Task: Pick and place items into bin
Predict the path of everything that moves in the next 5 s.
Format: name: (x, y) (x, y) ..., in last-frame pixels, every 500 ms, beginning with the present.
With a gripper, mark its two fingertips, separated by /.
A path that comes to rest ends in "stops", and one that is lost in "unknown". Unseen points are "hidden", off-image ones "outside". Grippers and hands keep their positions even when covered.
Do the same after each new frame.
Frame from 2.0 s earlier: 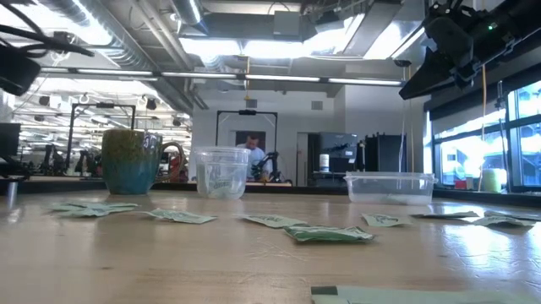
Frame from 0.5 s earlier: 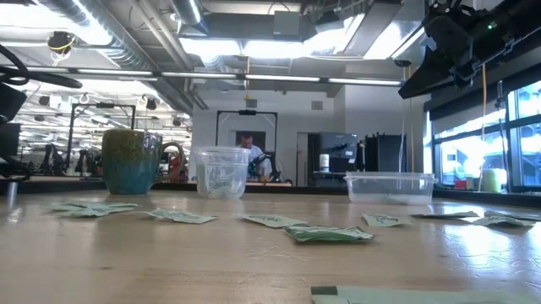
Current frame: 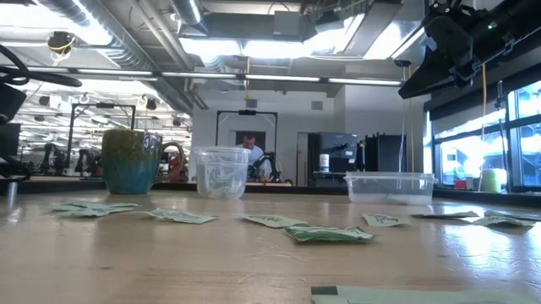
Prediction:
green sweetener packet: hidden hidden (155, 106) (205, 137) (219, 182) stops
green sweetener packet: (103, 205) (103, 205) (103, 205) (103, 205) (103, 205) (103, 205) (103, 205) (103, 205) (103, 205) (101, 206) (127, 175)
robot's left gripper: outside outside (164, 107)/(164, 105) (204, 114)/(205, 113) (211, 132)/(213, 132) (191, 122)/(189, 121) (156, 152)/(148, 150) (133, 200)/(115, 204) (118, 210)/(109, 212) (114, 211)/(113, 212) (140, 173)/(140, 173)

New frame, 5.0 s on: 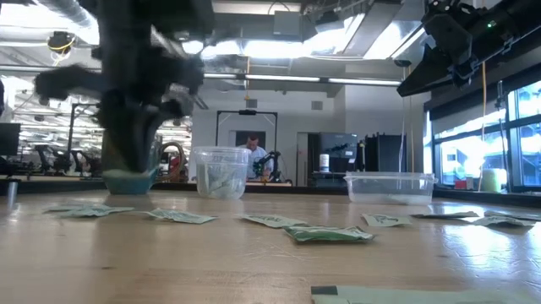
green sweetener packet: (127, 175) (205, 123) (216, 138) (219, 151) (221, 165) (222, 176) stops
green sweetener packet: (68, 208) (68, 208) (68, 208) (68, 208) (68, 208) (68, 208) (68, 208) (68, 208) (66, 206) (65, 203) (167, 133)
robot's left gripper: (140, 173)/(140, 173) (214, 126)/(214, 126) (222, 137)/(222, 137) (221, 153)/(222, 153) (215, 125)/(215, 127) (132, 123)/(127, 120) (94, 173)/(86, 172) (81, 193)/(73, 193) (64, 213)/(58, 215) (60, 212)/(60, 212) (169, 136)/(169, 136)

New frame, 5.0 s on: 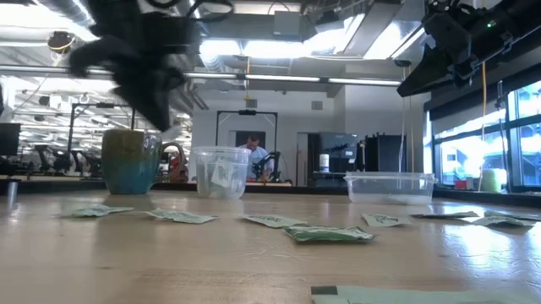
green sweetener packet: (167, 133) (201, 131) (212, 148) (210, 152) (220, 168) (225, 174) stops
green sweetener packet: (94, 211) (94, 211) (94, 211) (94, 211) (94, 211) (94, 211) (93, 211) (90, 209) (123, 171) (186, 135) (214, 144)
robot's left gripper: (169, 136)/(169, 136) (219, 121)/(219, 121) (222, 148)/(222, 148) (219, 151)/(219, 153) (217, 120)/(216, 122) (150, 121)/(141, 117) (103, 198)/(91, 199) (89, 216)/(84, 217) (101, 179)/(101, 179) (196, 122)/(196, 122) (220, 141)/(220, 142)

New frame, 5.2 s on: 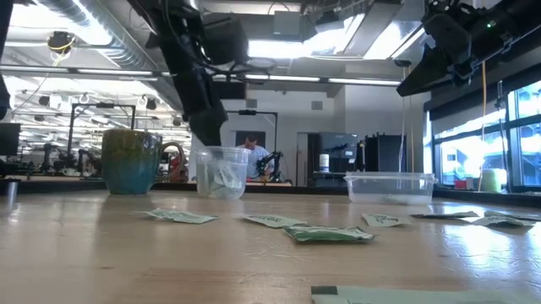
green sweetener packet: (215, 155) (223, 168) (226, 174) stops
green sweetener packet: (178, 216) (178, 216) (178, 216) (178, 216) (178, 216) (180, 208) (194, 168) (207, 128) (211, 130) (211, 157) (223, 170)
robot's left gripper: (219, 155)/(219, 155) (221, 149)/(222, 151) (232, 100)/(230, 100) (198, 134)/(189, 132) (184, 198)/(174, 199) (168, 210)/(159, 212) (159, 223)/(158, 223) (185, 142)/(185, 142) (217, 125)/(217, 125) (214, 156)/(214, 156) (232, 131)/(232, 133)

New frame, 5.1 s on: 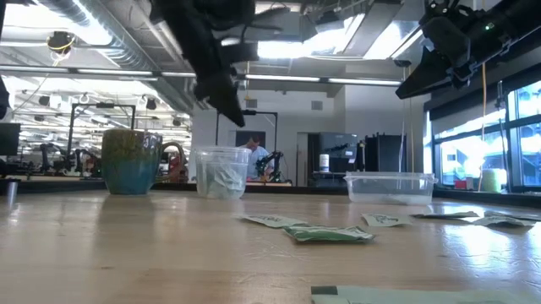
green sweetener packet: (273, 220) (273, 220) (273, 220) (273, 220) (271, 220) (268, 218) (263, 215) (240, 215) (242, 108) (219, 150) (222, 166)
robot's left gripper: (241, 124)/(241, 125) (260, 115)/(253, 114) (268, 174)/(258, 177) (269, 210)/(262, 212) (262, 216)/(261, 216) (263, 217)/(259, 218) (253, 222)/(247, 224) (242, 208)/(242, 209) (242, 108)/(242, 108) (220, 142)/(220, 142) (220, 145)/(220, 146)

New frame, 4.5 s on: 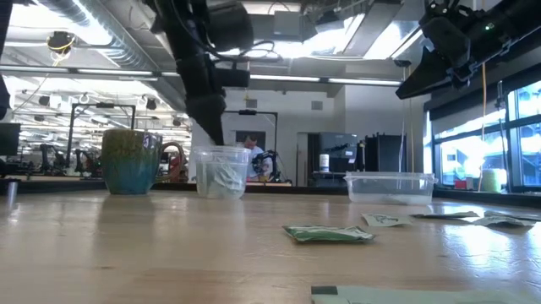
green sweetener packet: (219, 150) (222, 166) (224, 171) stops
green sweetener packet: (512, 216) (512, 216) (512, 216) (512, 216) (512, 216) (513, 217) (513, 217) (514, 216) (381, 120) (287, 15) hidden
robot's left gripper: (220, 142)/(220, 142) (220, 145)/(220, 146) (236, 94)/(237, 95) (230, 64)/(228, 60) (220, 51)/(218, 46) (219, 56)/(216, 52) (217, 61)/(215, 56) (217, 61)/(215, 57) (217, 61)/(215, 57) (224, 17)/(216, 8) (261, 1)/outside
robot's right gripper: (397, 95)/(399, 97) (397, 95)/(399, 97) (395, 92)/(397, 94) (411, 94)/(409, 99) (445, 129)/(447, 132) (507, 186)/(507, 186) (504, 214)/(504, 212) (506, 221)/(506, 220) (398, 140)/(398, 140) outside outside

